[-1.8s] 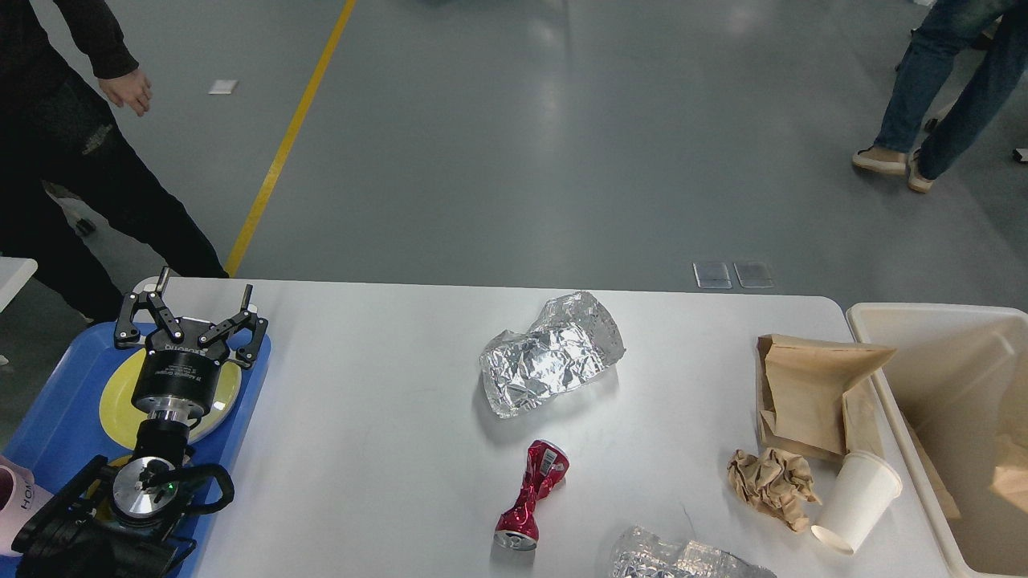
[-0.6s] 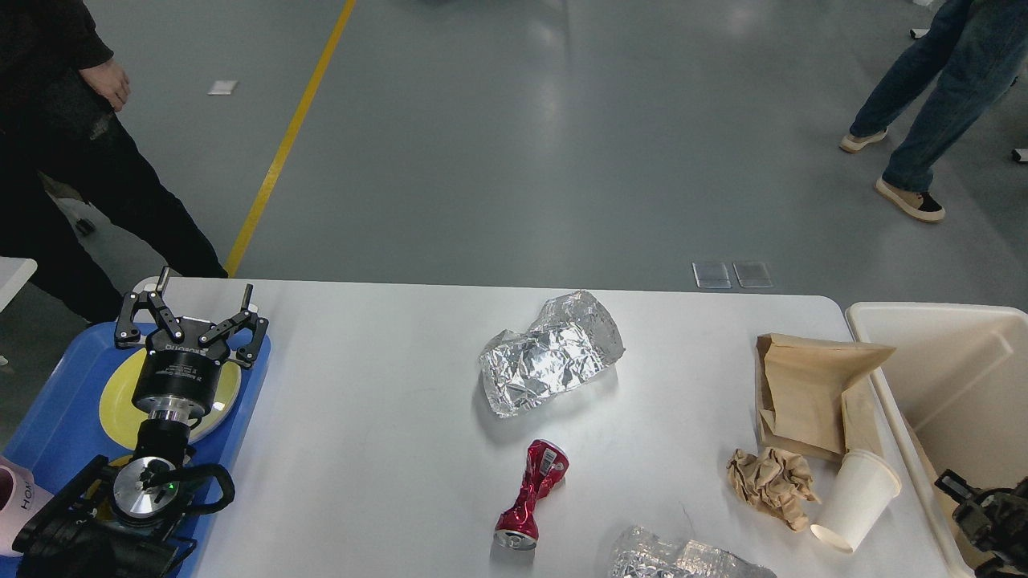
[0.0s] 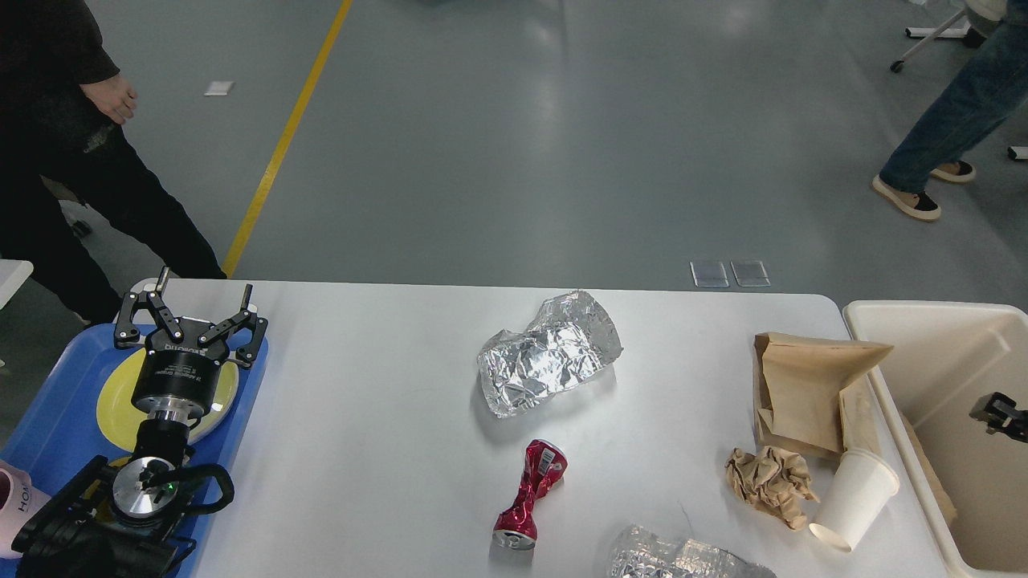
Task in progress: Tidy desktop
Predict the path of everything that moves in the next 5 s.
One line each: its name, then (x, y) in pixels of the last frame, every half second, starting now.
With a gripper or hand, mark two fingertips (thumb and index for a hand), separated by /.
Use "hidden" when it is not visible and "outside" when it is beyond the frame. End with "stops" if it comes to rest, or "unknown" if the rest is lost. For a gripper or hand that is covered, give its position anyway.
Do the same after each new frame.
flat crinkled foil sheet: (687, 575) (687, 575) (687, 575) (687, 575) (687, 575) (687, 575) (693, 575) (701, 576) (708, 541) (777, 425) (851, 368)
human hand on the left: (135, 100)/(127, 122) outside (151, 149)/(149, 162) (147, 151)/(139, 171) (158, 125)/(150, 150) (121, 110)/(115, 136) (84, 97)/(79, 118) (82, 74)/(78, 95) (93, 63)/(92, 85) outside (68, 61)/(65, 81)
robot's right gripper: (985, 414)/outside (869, 337)/(968, 354) (795, 363)/(903, 372) (774, 437)/(870, 455) (780, 551)/outside outside outside outside outside (850, 442)/(850, 442) (956, 354)/(956, 354)

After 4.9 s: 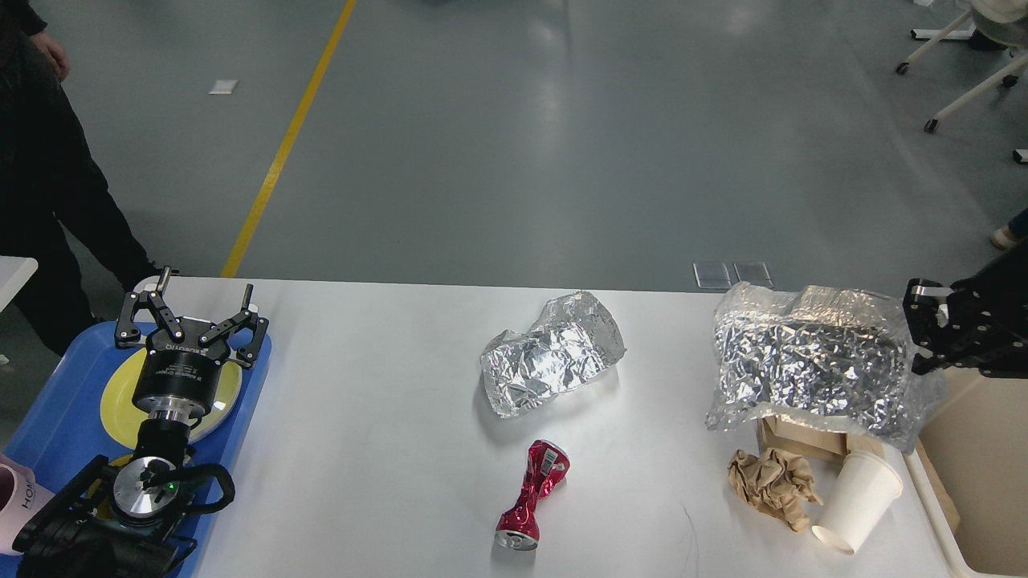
flat crinkled foil sheet: (822, 364) (922, 377) (987, 407) (969, 468) (960, 498) (957, 511) stops
human hand on the left: (66, 59)/(63, 79) (74, 65)/(70, 85) (80, 70)/(75, 91) (84, 75)/(79, 95) outside outside outside outside outside outside (80, 66)/(75, 87)
robot's right gripper: (913, 369)/(913, 369) outside outside outside (990, 491)/outside (1006, 466)/outside (926, 350)/(1008, 377) (801, 344)/(904, 349) (750, 343)/(850, 356) (683, 373)/(758, 404) (583, 351)/(627, 398)

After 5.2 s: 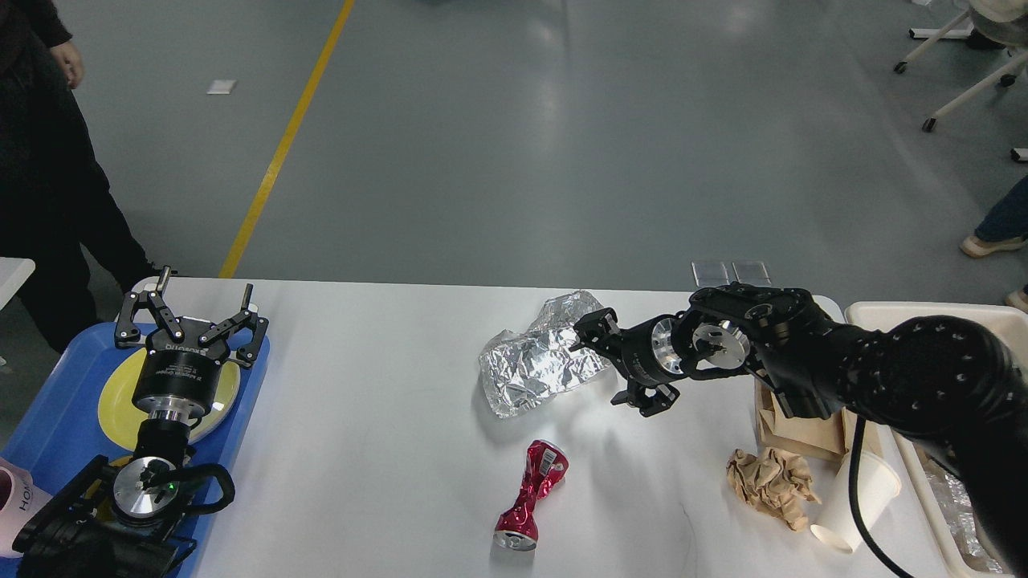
crumpled foil tray: (551, 355) (551, 355) (551, 355) (551, 355) (552, 360) (596, 355) (736, 358) (833, 329) (883, 331) (997, 374) (1017, 440)
human hand on the left: (80, 66)/(75, 87) (96, 55)/(88, 74) (90, 56)/(82, 75) (84, 51)/(77, 71) (85, 53)/(80, 72) (84, 60)/(79, 79) (148, 71)/(141, 91) outside outside outside outside
passer-by's hand: outside outside outside outside outside outside outside (883, 67)/(890, 80) (797, 66)/(804, 76) (657, 3)/(663, 10) outside
robot's right gripper: (571, 352)/(610, 399) (542, 368)/(575, 409) (566, 359)/(592, 396) (563, 392)/(563, 392) (565, 396)/(565, 396) (617, 387)/(617, 387) (778, 370)/(778, 370) (880, 353)/(880, 353) (940, 348)/(940, 348) outside outside

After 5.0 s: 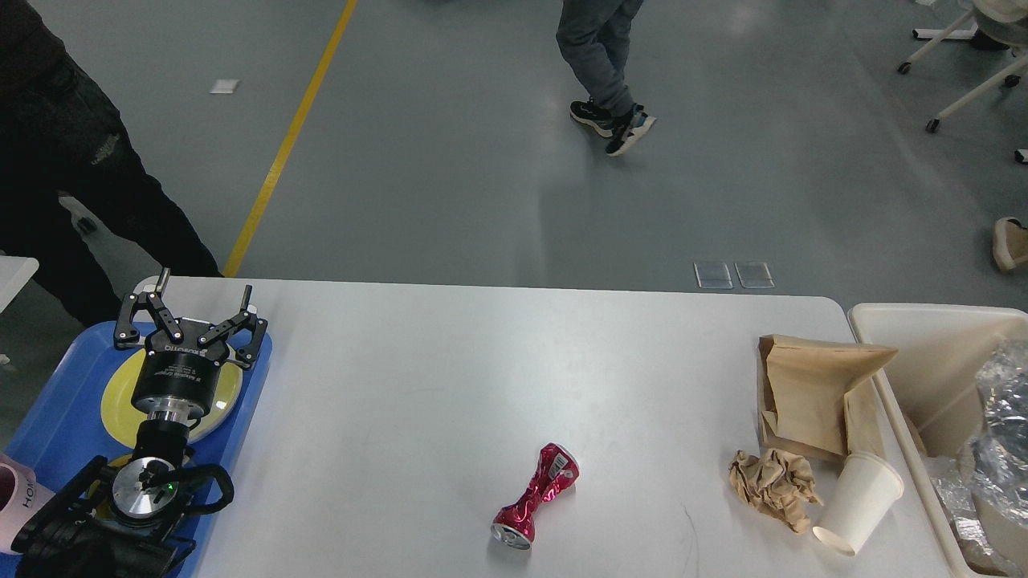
crumpled foil tray: (1018, 437) (996, 489) (981, 487) (965, 484) stops
robot's right gripper: outside outside (987, 498)/outside (995, 458)/outside (930, 367)/(1017, 394) (841, 355)/(938, 367) (787, 346)/(886, 354) (817, 322)/(914, 335) (858, 356)/(937, 375) (825, 386)/(891, 410) (818, 402)/(846, 415)

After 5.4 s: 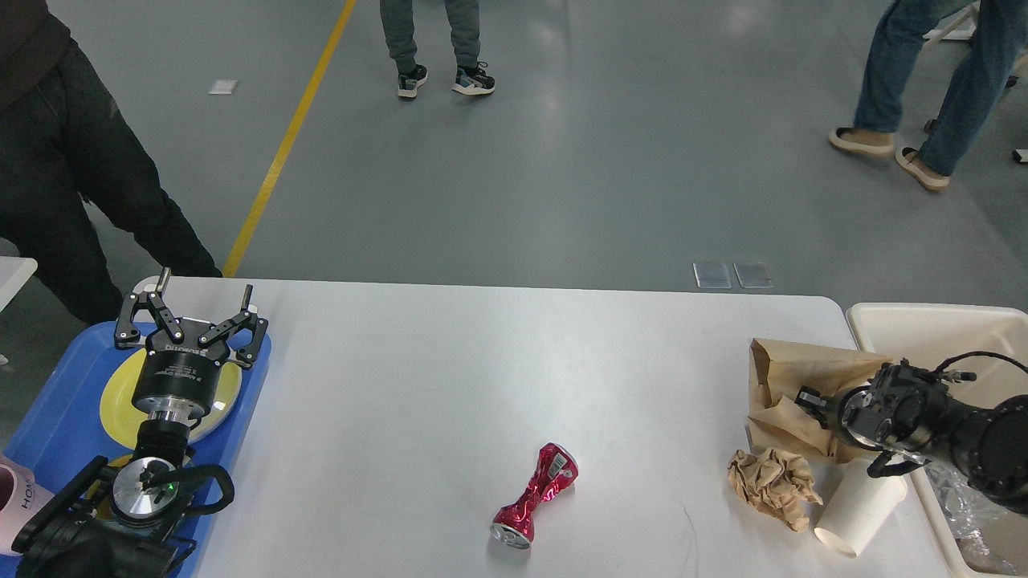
brown paper bag: (814, 400) (808, 397) (803, 372) (812, 343) (822, 322) (891, 319) (966, 315) (1023, 345) (1005, 443) (993, 498) (987, 516)
human hand on the left: outside outside outside outside (22, 104)/(10, 125) (87, 112)/(71, 136) (154, 120)/(134, 144) (211, 116)/(190, 138) (262, 79)/(246, 102) (280, 71)/(264, 93) (278, 79)/(260, 100)
robot's right gripper: (826, 417)/(826, 417) (818, 418)/(818, 418) (816, 386)/(816, 386) (843, 343)/(843, 343) (854, 334)/(854, 334) (880, 298)/(880, 298) (981, 290)/(981, 290) outside outside (1015, 519)/(1015, 519) (972, 490)/outside

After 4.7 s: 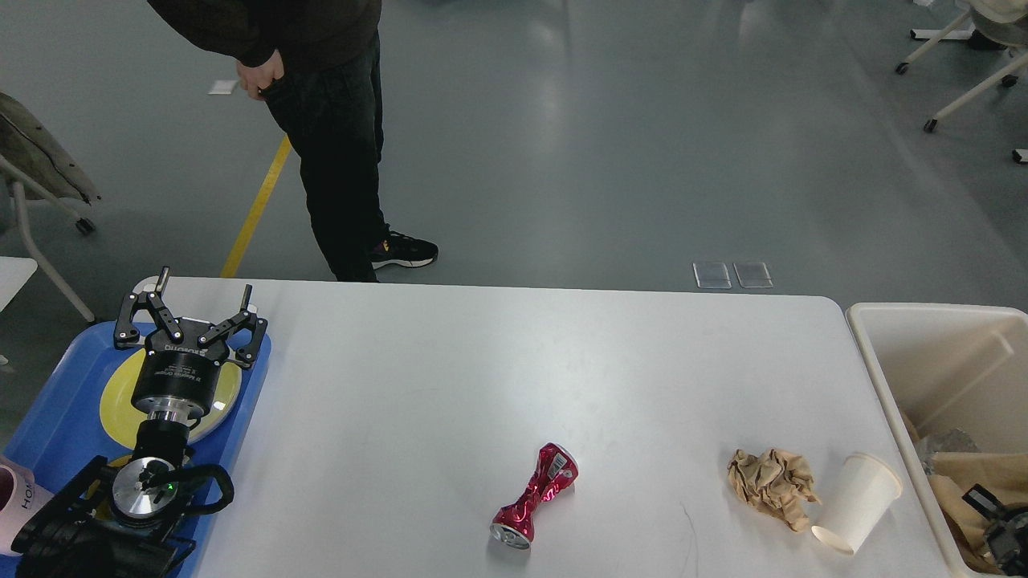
human hand on the left: (280, 74)/(262, 96) (278, 82)/(259, 103) (282, 80)/(263, 103) (287, 79)/(266, 101) (282, 77)/(263, 99) (264, 67)/(249, 87) (246, 56)/(234, 74) (285, 99)/(277, 117) (357, 164)/(349, 181) (499, 163)/(488, 177) (485, 120)/(479, 138)
human hand on the right: outside outside outside outside outside outside (403, 29)/(425, 32) (410, 34)/(414, 45) (442, 36)/(445, 49) (497, 58)/(503, 69) (561, 58)/(572, 71)
robot's right gripper: (979, 499)/outside (978, 490)/outside (954, 413)/outside (824, 352)/(909, 366) (806, 335)/(903, 348) (810, 339)/(907, 361) (835, 413)/(921, 444) (806, 463)/(875, 499) (838, 471)/(905, 510) (831, 474)/(893, 517) (842, 505)/(844, 507)

